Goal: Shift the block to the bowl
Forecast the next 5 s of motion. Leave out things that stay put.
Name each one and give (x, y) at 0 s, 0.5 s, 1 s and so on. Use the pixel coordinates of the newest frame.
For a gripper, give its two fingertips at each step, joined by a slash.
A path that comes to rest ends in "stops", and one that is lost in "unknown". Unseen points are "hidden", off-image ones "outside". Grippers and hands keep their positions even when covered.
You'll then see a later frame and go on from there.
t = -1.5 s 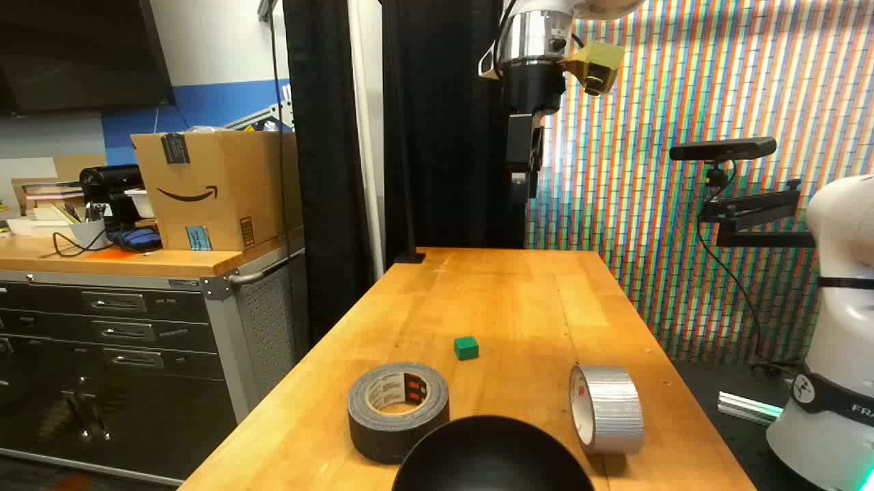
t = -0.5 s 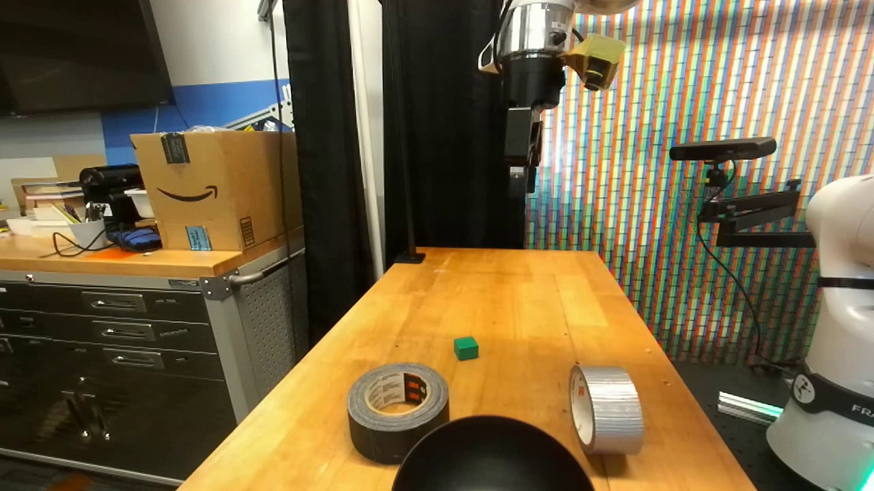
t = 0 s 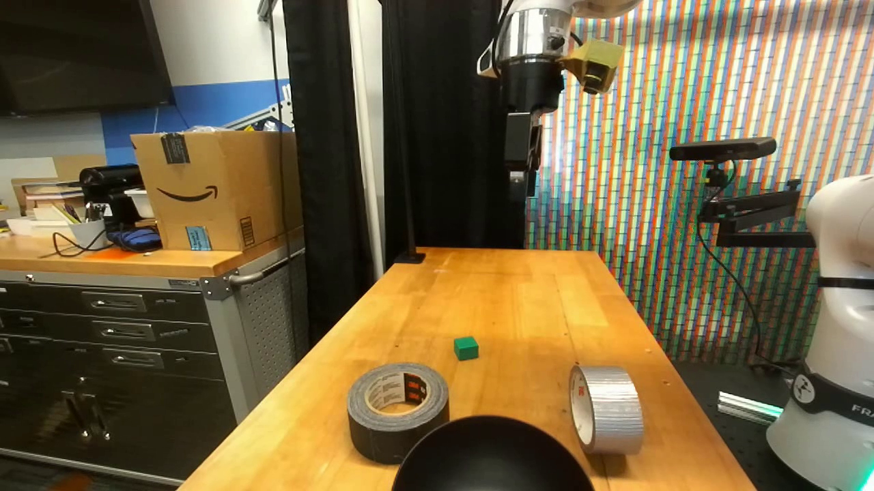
gripper: (526, 196)/(518, 202) (513, 208)/(503, 217) (486, 221)/(476, 232) (474, 233)/(464, 245) (478, 257)/(468, 272) (483, 271)/(474, 289) (486, 285)/(478, 304) (479, 298)/(471, 320) (470, 310)/(462, 334) (468, 311)/(459, 334) (470, 321)/(461, 345)

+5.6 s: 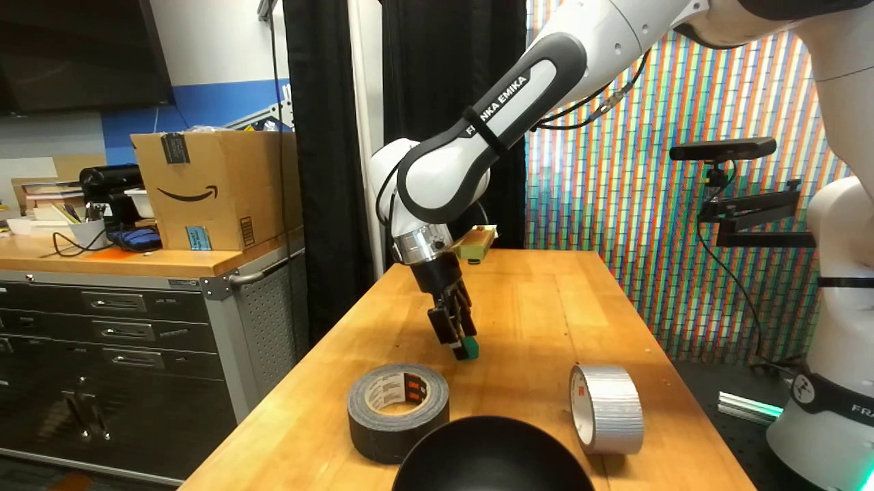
green block: (466, 348) (470, 345) (465, 328) (483, 320) (505, 312) (520, 341) (537, 360) (569, 378) (601, 368) (575, 343) (557, 340)
gripper: (471, 335)/(465, 357) (472, 342)/(469, 353) (467, 328)/(465, 339) (470, 301)/(469, 313) (497, 305)/(501, 322) (511, 328)/(522, 350) (525, 351)/(542, 375) (550, 381)/(576, 404) (581, 367)/(620, 383) (555, 343)/(584, 353) (537, 337)/(560, 348)

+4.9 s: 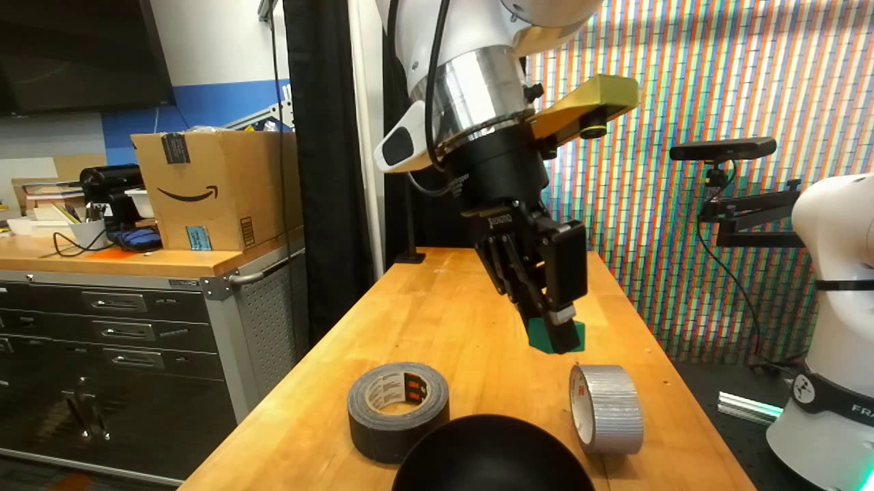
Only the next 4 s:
green block: (556, 334) (566, 377) (588, 404) (587, 402) hidden hidden hidden hidden hidden
gripper: (541, 337)/(565, 346) (547, 371)/(576, 391) (546, 381)/(601, 420) stops

